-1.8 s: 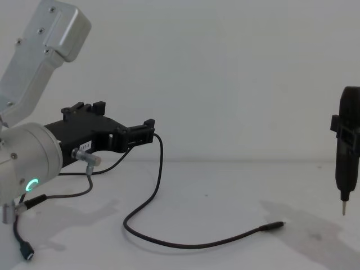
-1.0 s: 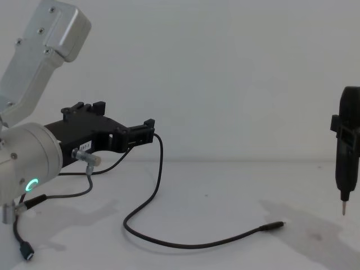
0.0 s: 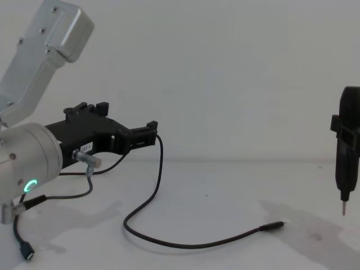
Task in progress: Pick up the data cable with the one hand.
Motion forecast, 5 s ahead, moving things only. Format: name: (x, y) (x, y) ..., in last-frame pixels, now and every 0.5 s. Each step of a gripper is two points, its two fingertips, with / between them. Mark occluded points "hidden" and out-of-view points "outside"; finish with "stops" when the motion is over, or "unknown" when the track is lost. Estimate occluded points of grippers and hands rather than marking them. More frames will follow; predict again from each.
left gripper: (154, 124)/(105, 106) (169, 145)/(126, 117) (181, 177)/(145, 140) (192, 200)/(158, 163) (201, 215)/(167, 177) (209, 230)/(176, 192) (215, 240)/(182, 200) (220, 247)/(188, 208) (218, 243)/(195, 215) (216, 241)/(197, 217) (212, 238)/(198, 220)

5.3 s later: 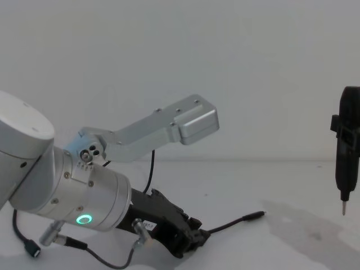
black data cable: (140, 194) (136, 192) (139, 189) (143, 184) (145, 181) stops
black tester pen: (348, 144) (348, 144) (350, 125) (353, 79) (348, 55) (335, 51) (319, 57) (307, 63) (304, 69) (300, 75) (299, 76)
left gripper: (207, 235)/(199, 224) (203, 232)/(199, 227) (211, 217)/(206, 211) (214, 197)/(209, 191) (212, 188)/(207, 182) (211, 185)/(206, 179) stops
right gripper: (334, 123)/(341, 121) (334, 123)/(341, 121) (336, 104)/(344, 102) (342, 54)/(350, 53) (339, 24)/(346, 25) (326, 19)/(333, 21) (309, 31)/(316, 32) (296, 40)/(304, 41) (292, 46)/(300, 46) (288, 53)/(296, 52) (287, 54)/(295, 53)

